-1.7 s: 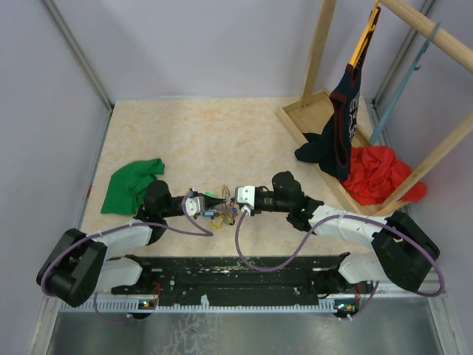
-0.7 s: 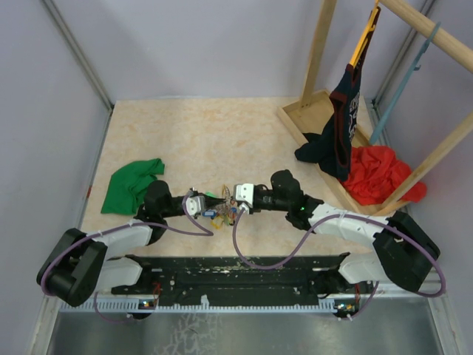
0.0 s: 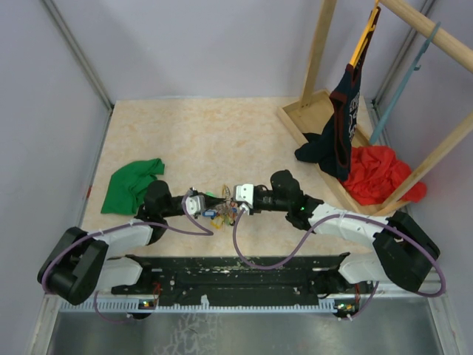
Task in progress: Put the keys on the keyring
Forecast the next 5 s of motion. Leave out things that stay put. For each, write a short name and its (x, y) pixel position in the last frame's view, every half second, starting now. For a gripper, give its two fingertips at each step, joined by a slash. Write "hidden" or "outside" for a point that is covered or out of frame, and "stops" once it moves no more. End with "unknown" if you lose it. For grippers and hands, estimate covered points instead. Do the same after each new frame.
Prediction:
keyring with colourful tagged keys: (222, 210) (222, 210) (222, 211) (222, 211) (223, 210) (224, 210) (223, 208) (220, 203) (217, 197) stops
robot's left gripper: (226, 201)/(226, 201) (227, 202)/(227, 202) (227, 204)/(227, 204) (228, 204)/(228, 204) (229, 203)/(229, 203) (229, 202)/(229, 202) (223, 199)/(223, 199) (219, 191)/(219, 191) (214, 185)/(214, 185) stops
robot's right gripper: (230, 200)/(230, 199) (230, 200)/(230, 199) (230, 202)/(230, 201) (230, 203)/(230, 202) (230, 202)/(230, 201) (229, 201)/(229, 200) (221, 197)/(221, 196) (233, 193)/(233, 192) (263, 208)/(263, 208) (260, 192)/(260, 192) (255, 187)/(257, 186)

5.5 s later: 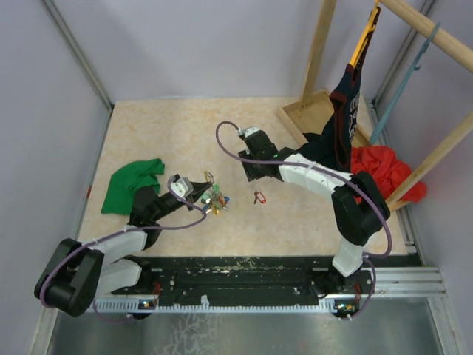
keyring with colourful tagged keys: (215, 197) (215, 197) (215, 197) (215, 197) (215, 197) (215, 198) (217, 201) (219, 203) (221, 206) stops
key with red tag: (259, 197) (259, 197) (259, 197) (259, 198) (259, 198) (257, 198) (253, 199) (248, 199) (238, 200) (231, 202) (230, 202)
robot's left gripper: (211, 183)/(211, 183) (211, 184)/(211, 184) (212, 184)/(212, 184) (212, 185)/(212, 185) (213, 185)/(213, 185) (213, 185)/(213, 185) (214, 187)/(214, 187) (219, 193)/(219, 193) (222, 199)/(222, 199) stops
robot's right gripper: (249, 175)/(259, 171) (259, 191)/(268, 189) (255, 192)/(260, 191) (256, 191)/(259, 191) (255, 192)/(257, 192) (256, 192)/(256, 192) (250, 186)/(250, 185) (244, 189)/(245, 188) (233, 194)/(234, 194) (229, 197)/(229, 197) (229, 198)/(229, 197)

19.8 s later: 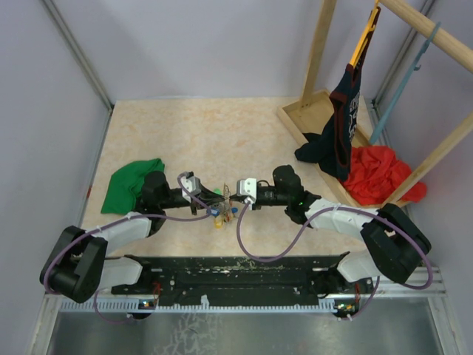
key with red tag: (230, 203) (230, 202) (231, 202) (230, 204) (229, 206) (229, 209) (228, 212) stops

